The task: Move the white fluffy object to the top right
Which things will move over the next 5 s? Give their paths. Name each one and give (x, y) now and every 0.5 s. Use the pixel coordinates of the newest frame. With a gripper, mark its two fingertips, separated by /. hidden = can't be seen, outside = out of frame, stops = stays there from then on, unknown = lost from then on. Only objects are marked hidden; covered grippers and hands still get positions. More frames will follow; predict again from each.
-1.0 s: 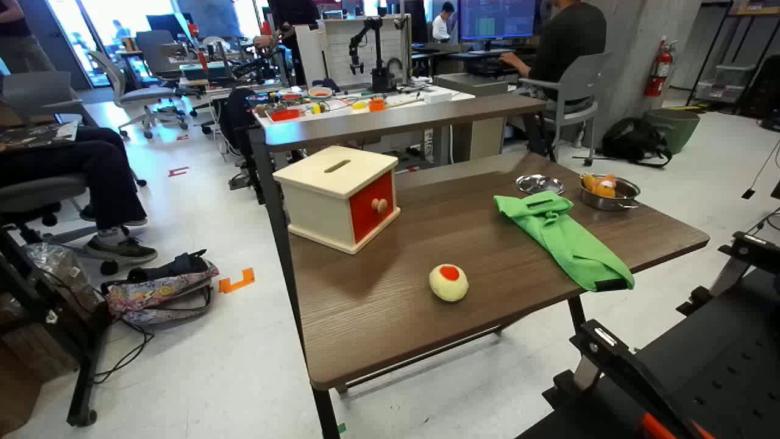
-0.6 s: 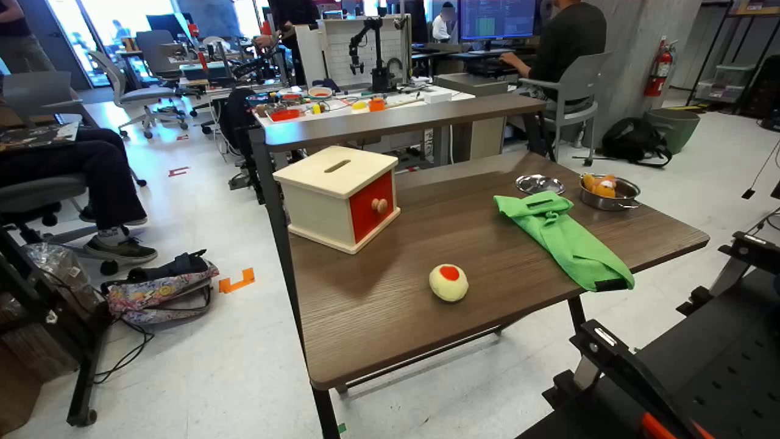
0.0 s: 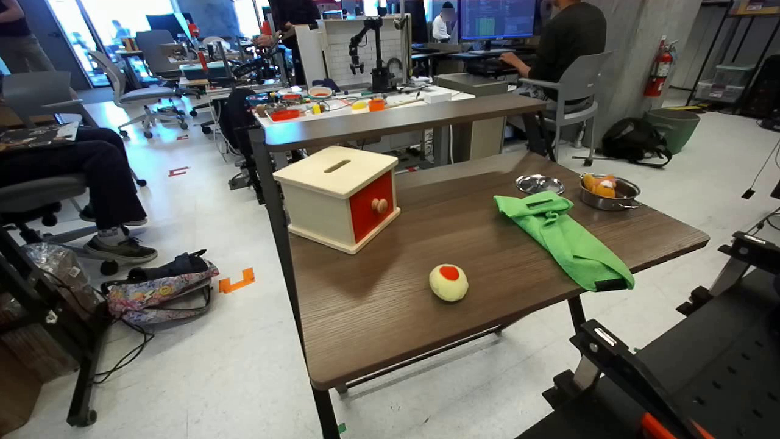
white fluffy plush with red spot: (448, 283) (448, 283) (448, 283) (448, 283) (451, 281) (456, 278) (462, 266) (470, 195) (480, 131) (498, 136) (499, 166)
gripper: outside (684, 30)/(628, 18) (553, 156)/(489, 166) (496, 216)/(436, 232) (481, 256)/(424, 276) (474, 283)/(449, 294) (472, 277)/(466, 280) (464, 199)/(458, 201) (490, 136)/(484, 137) (506, 138)/(501, 139) (505, 178)/(500, 179)

